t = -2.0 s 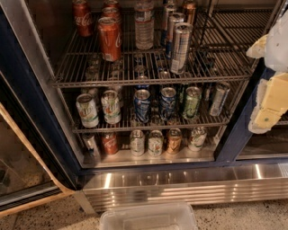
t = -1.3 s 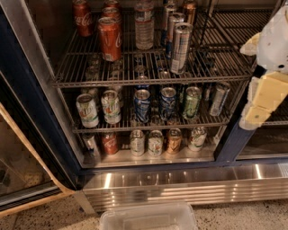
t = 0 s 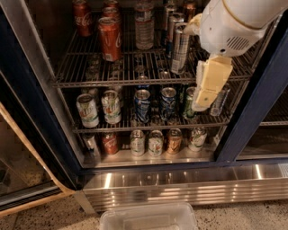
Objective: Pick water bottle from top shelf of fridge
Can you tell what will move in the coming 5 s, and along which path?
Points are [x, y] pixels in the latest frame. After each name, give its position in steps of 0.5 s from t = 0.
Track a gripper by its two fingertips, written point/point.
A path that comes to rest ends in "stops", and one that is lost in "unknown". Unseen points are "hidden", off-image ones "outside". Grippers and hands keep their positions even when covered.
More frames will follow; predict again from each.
robot gripper with yellow fingers: [195, 109]/[184, 31] [182, 103]/[171, 24] [175, 98]/[166, 22] [164, 91]/[160, 17] [154, 85]/[153, 13] [141, 79]/[146, 8] [122, 72]/[140, 2] [119, 74]/[139, 2] [115, 78]/[137, 3] [102, 82]/[134, 13] [97, 84]/[132, 16]

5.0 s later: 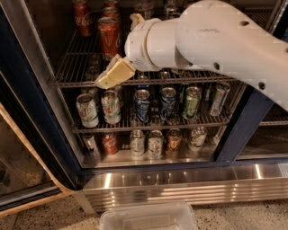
robot gripper with yellow fingers: [97, 84]/[132, 16] [96, 80]/[139, 17] [94, 75]/[145, 18] [93, 75]/[147, 22] [93, 73]/[148, 21] [96, 65]/[154, 23] [102, 52]/[154, 24] [107, 47]/[156, 23] [112, 41]/[157, 21] [116, 38]/[161, 20] [114, 38]/[170, 18]

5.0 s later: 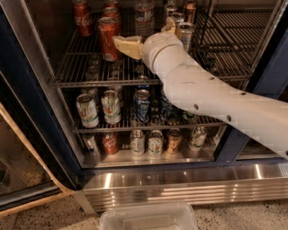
robot gripper with yellow fingers: [114, 38]/[170, 18] [114, 38]/[170, 18] [118, 32]/[162, 17] [120, 29]/[163, 16] [122, 27]/[163, 15] [123, 25]/[163, 15] [124, 25]/[161, 15] [125, 20]/[160, 12] [126, 17]/[159, 9] stops

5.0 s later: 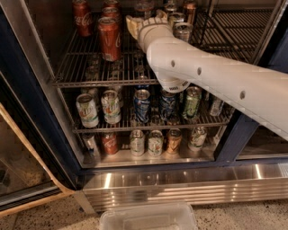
clear plastic water bottle: [144, 24] [143, 22] [144, 22] [145, 22] [146, 22] [146, 21] [148, 20] [147, 20] [146, 20] [142, 22] [138, 24]
robot gripper with yellow fingers: [128, 17]/[159, 11] [122, 14]/[154, 7] [126, 14]/[157, 7] [131, 14]/[161, 7] [133, 14]/[164, 6] [134, 13]/[165, 5] [137, 11]/[164, 5] [135, 11]/[161, 6] [134, 12]/[158, 6] [130, 12]/[154, 7] [126, 13]/[151, 7]

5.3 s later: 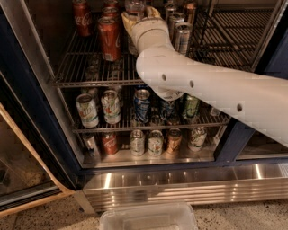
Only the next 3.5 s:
clear plastic water bottle: [136, 25] [135, 25] [130, 27] [125, 29] [122, 32] [118, 36] [113, 40] [110, 42]
robot gripper with yellow fingers: [124, 13]/[148, 8] [122, 15]/[147, 8] [117, 18]/[142, 10] [110, 21]/[136, 12] [107, 26]/[135, 13] [102, 32]/[129, 17] [96, 35]/[124, 20] [93, 37]/[122, 22]

